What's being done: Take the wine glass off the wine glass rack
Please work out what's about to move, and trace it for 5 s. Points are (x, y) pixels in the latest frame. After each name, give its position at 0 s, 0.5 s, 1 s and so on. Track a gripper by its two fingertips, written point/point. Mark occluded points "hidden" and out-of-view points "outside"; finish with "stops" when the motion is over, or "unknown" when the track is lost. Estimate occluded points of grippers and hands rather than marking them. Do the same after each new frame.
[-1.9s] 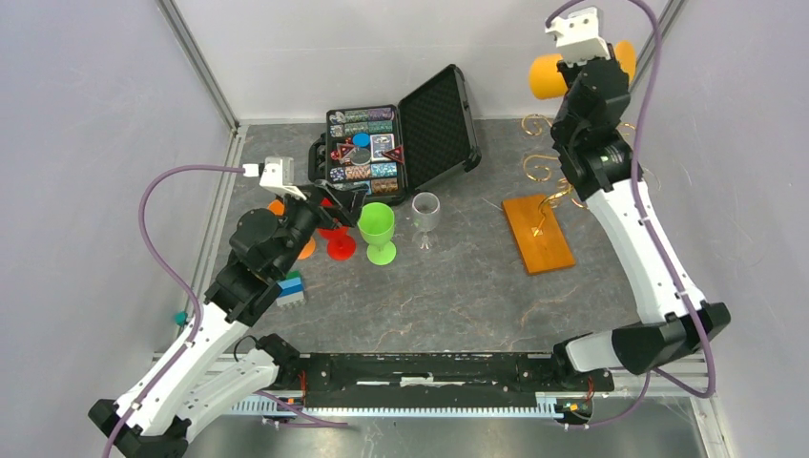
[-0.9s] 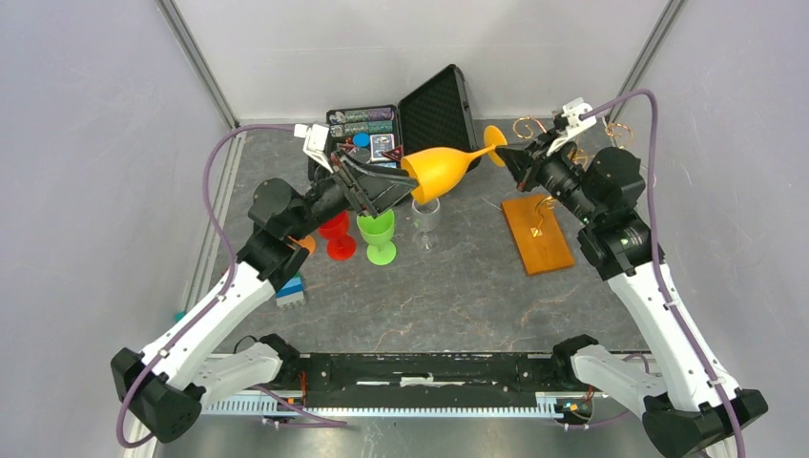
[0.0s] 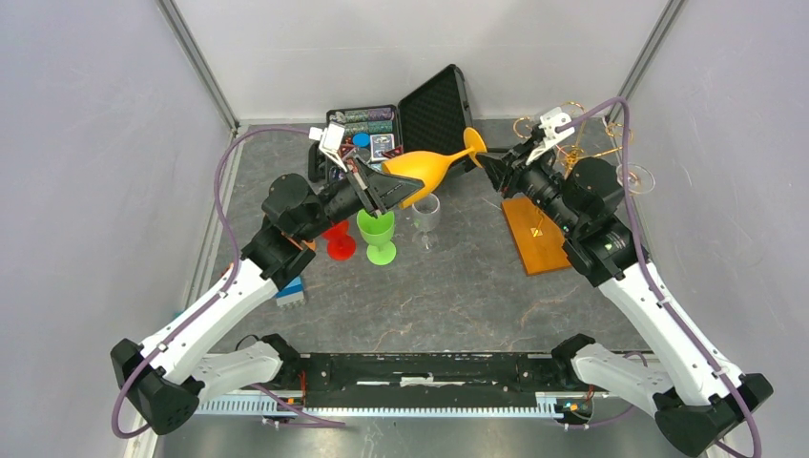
yellow-orange plastic wine glass: (431, 170) (451, 172) (454, 207) (458, 226) (458, 234) stops
robot's left gripper: (422, 180)/(422, 180) (446, 192)/(446, 192) (458, 225)/(458, 225) (465, 238)/(465, 238) (463, 238)/(468, 241) (460, 220)/(474, 232) (435, 195)/(458, 212) (428, 190)/(453, 208) stops
robot's right gripper: (479, 153)/(484, 150) (497, 154)/(523, 139) (609, 146)/(651, 142) (634, 163)/(678, 164) (626, 172)/(668, 172) (610, 171)/(657, 167) (603, 171)/(628, 164) (616, 176)/(631, 172) (620, 176)/(625, 174) (626, 172)/(626, 172) (627, 173)/(627, 173)

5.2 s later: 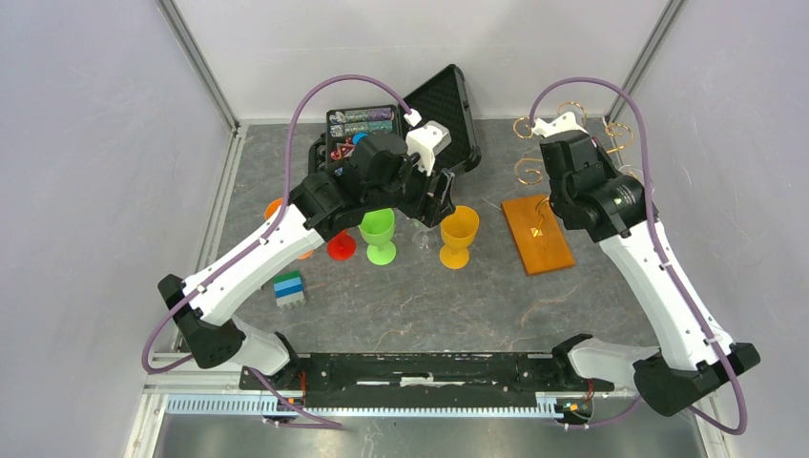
tall clear wine glass: (617, 192) (615, 190) (619, 179) (632, 165) (673, 151) (711, 133) (694, 106) (582, 111) (488, 164) (455, 213) (453, 219)
robot's left gripper: (429, 190)/(454, 208) (430, 190)/(456, 208) (431, 188)/(457, 206) (431, 187)/(457, 206) (434, 184)/(460, 203) (449, 178)/(473, 198) (452, 173)/(477, 194) (429, 156)/(456, 178) (414, 146)/(441, 176) (471, 179)/(488, 202) (488, 209)/(488, 209)
robot's right gripper: (622, 177)/(622, 177) (614, 171)/(614, 171) (615, 151)/(615, 151) (645, 144)/(645, 144) (703, 132)/(703, 132) (764, 120)/(764, 120) (749, 94)/(749, 94) (649, 83)/(649, 83) (545, 127)/(545, 127) (508, 173)/(508, 173) (501, 178)/(501, 178)

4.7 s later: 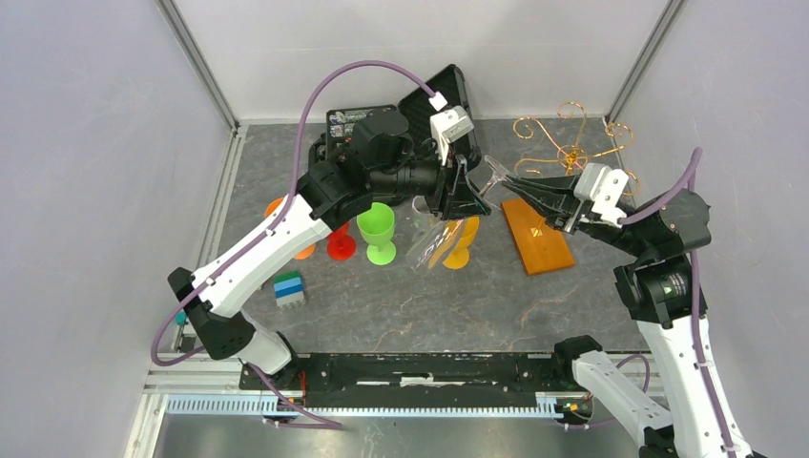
tall clear wine glass: (453, 220) (454, 219) (418, 153) (404, 125) (402, 127) (403, 125) (412, 124) (436, 188) (457, 252) (474, 261) (488, 261)
robot's left gripper: (483, 198)/(490, 210) (487, 203)/(487, 203) (423, 109)/(423, 109) (395, 84)/(395, 84) (390, 87)/(390, 87) (390, 98)/(388, 95) (403, 125)/(388, 110) (360, 164)/(377, 171) (329, 182)/(360, 190) stops
robot's right gripper: (505, 176)/(505, 176) (492, 196)/(510, 158) (489, 207)/(513, 169) (437, 187)/(453, 159) (430, 166)/(445, 149) (443, 146)/(443, 146) (459, 129)/(459, 129) (485, 172)/(485, 172) (485, 243)/(485, 243) (501, 254)/(501, 254) (504, 249)/(504, 249)

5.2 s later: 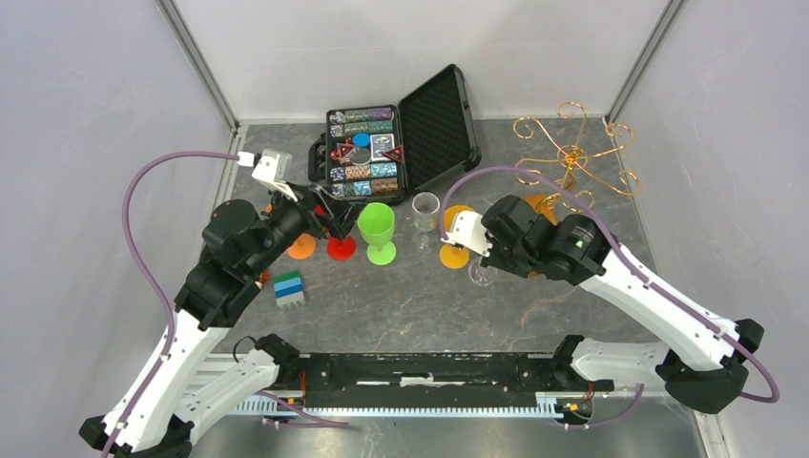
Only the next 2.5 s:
robot's left gripper: (333, 188)/(364, 196) (333, 187)/(365, 196) (332, 188)/(364, 196) (330, 188)/(362, 195) (292, 188)/(328, 187) (229, 212)/(269, 206)
robot's right gripper: (509, 255)/(509, 255) (509, 261)/(509, 261) (509, 253)/(510, 246) (511, 246)/(515, 226) (519, 204)/(540, 175) (616, 192)/(676, 187)

